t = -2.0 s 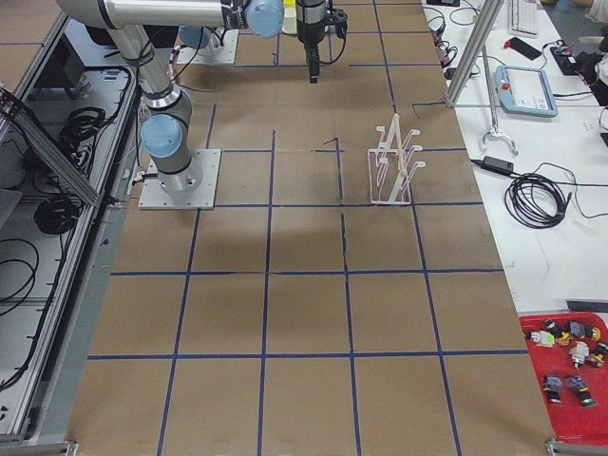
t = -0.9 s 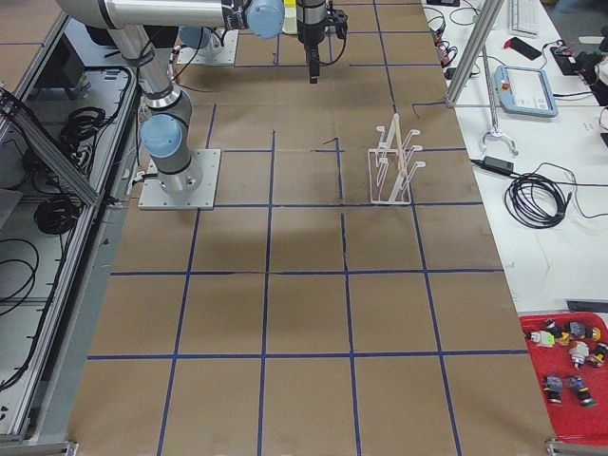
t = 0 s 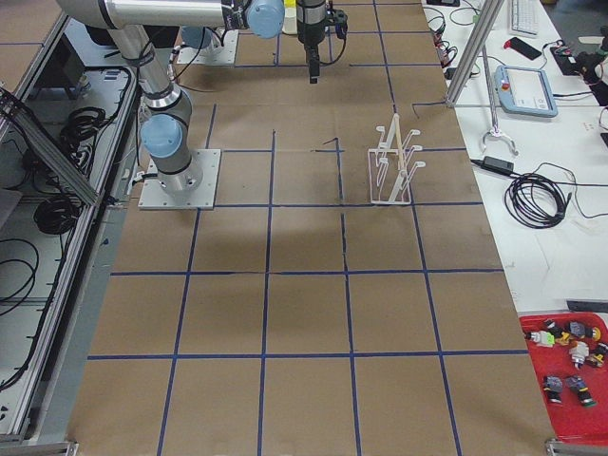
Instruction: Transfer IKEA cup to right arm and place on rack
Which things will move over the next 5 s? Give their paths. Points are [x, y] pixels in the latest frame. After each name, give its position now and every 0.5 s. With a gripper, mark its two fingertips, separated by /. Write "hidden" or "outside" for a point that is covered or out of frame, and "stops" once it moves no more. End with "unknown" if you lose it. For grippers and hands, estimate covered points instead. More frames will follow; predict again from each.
robot's left gripper: outside outside outside outside outside/[328, 2] [324, 8]/[324, 18] [321, 12]/[321, 22] [323, 12]/[323, 21] [326, 14]/[326, 15] outside outside
robot's right gripper: [310, 64]/[313, 83] [310, 64]/[313, 83] [310, 64]/[313, 83] [310, 65]/[313, 84] [310, 65]/[313, 84] [310, 65]/[313, 84] [310, 65]/[313, 84] [310, 65]/[313, 84] [310, 65]/[313, 84] [310, 63]/[313, 83] [325, 52]/[324, 75]

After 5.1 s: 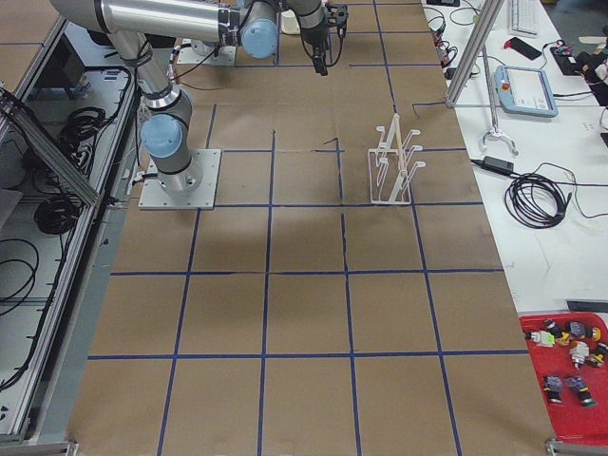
robot's left gripper: outside outside outside outside [348, 20]/[347, 20] [335, 31]/[335, 31] stops
robot's right gripper: [327, 51]/[325, 74] [336, 39]/[329, 66] [340, 30]/[329, 58] [336, 30]/[325, 57] [336, 35]/[326, 62] [339, 41]/[327, 66] [343, 43]/[328, 65] [348, 39]/[333, 60] [352, 36]/[337, 57] [352, 33]/[337, 54] [354, 31]/[340, 53]

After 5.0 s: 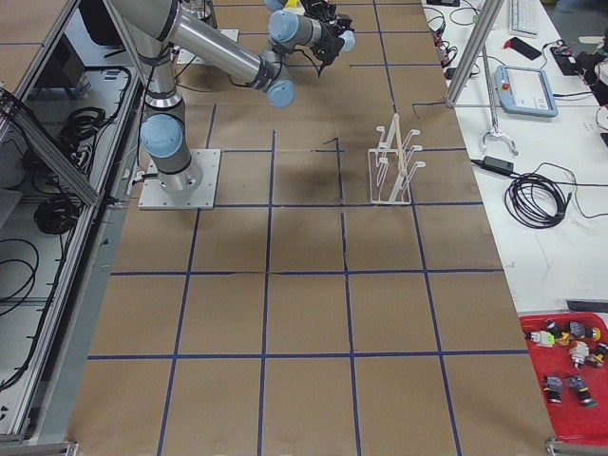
light blue cup: [344, 36] [345, 36] [345, 37] [345, 37] [348, 37] [355, 36] [374, 39] [393, 45] [405, 75] [417, 105] [422, 127]
robot's left gripper: [335, 31]/[335, 31] [335, 31]/[335, 31] [335, 31]/[335, 31] [339, 30]/[332, 32] [344, 26]/[325, 30] [349, 14]/[329, 20] [359, 4]/[341, 10] outside/[372, 1] outside/[365, 1] outside outside
robot's right gripper: [354, 31]/[340, 53] [356, 30]/[342, 52] [356, 32]/[343, 51] [356, 34]/[345, 50] [356, 33]/[345, 49] [364, 31]/[353, 48] [395, 32]/[388, 53] [418, 57]/[420, 77] [441, 93]/[446, 110] [440, 108]/[445, 125] [430, 118]/[433, 134]

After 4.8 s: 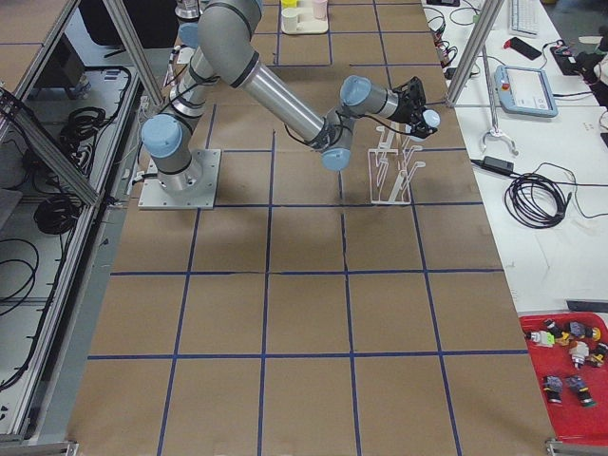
light blue cup: [425, 123] [418, 134] [412, 142] stops
robot's left gripper: outside outside outside outside outside/[296, 4] [295, 6]/[294, 17] [293, 13]/[292, 23] [293, 16]/[293, 22] [296, 13]/[296, 14] outside outside
robot's right gripper: [434, 115]/[438, 131] [426, 117]/[430, 136] [426, 113]/[431, 135] [428, 93]/[435, 116] [419, 57]/[428, 79] [411, 38]/[413, 65] [408, 35]/[404, 65] [405, 28]/[399, 59] [381, 33]/[371, 62] [361, 36]/[349, 63] [358, 40]/[346, 66]

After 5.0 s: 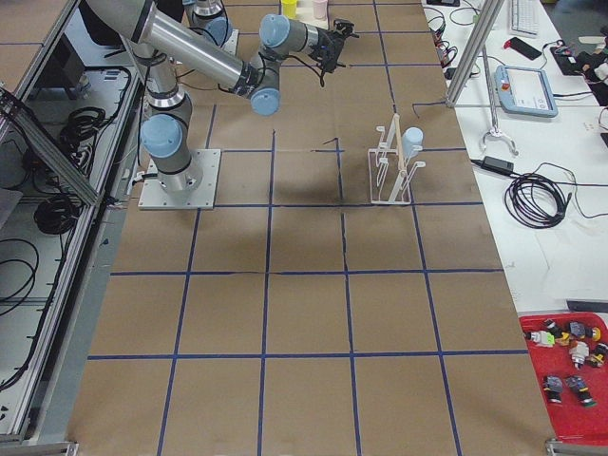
robot's left gripper: outside outside outside outside [371, 3]/[370, 3] [359, 21]/[359, 21] [357, 27]/[356, 27] stops
robot's right gripper: [358, 40]/[346, 66] [359, 43]/[346, 68] [359, 43]/[346, 69] [359, 44]/[346, 70] [359, 44]/[346, 69] [358, 41]/[343, 65] [353, 36]/[339, 59] [358, 32]/[343, 55] [367, 27]/[352, 49] [372, 27]/[356, 49] [376, 28]/[360, 50]

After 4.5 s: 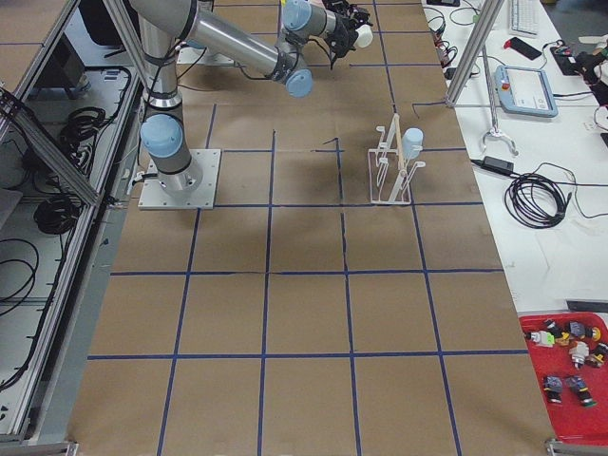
white cup: [362, 32] [362, 32] [362, 32] [362, 32] [363, 32] [363, 32] [365, 32] [371, 36] [378, 42] [391, 57] [416, 86]
robot's left gripper: [354, 30]/[353, 30] [354, 30]/[353, 30] [354, 30]/[353, 30] [354, 29]/[353, 29] [359, 27]/[350, 29] [363, 24]/[347, 28] [366, 20]/[343, 26] [371, 11]/[350, 17] [379, 2]/[362, 10] [387, 4]/[380, 13] [376, 8]/[374, 18]
robot's right gripper: [372, 27]/[356, 49] [376, 28]/[360, 50] [374, 27]/[359, 49] [374, 28]/[359, 48] [373, 30]/[361, 46] [372, 30]/[361, 45] [373, 30]/[361, 45] [379, 32]/[368, 47] [391, 40]/[381, 58] [407, 56]/[402, 77] [429, 74]/[432, 92]

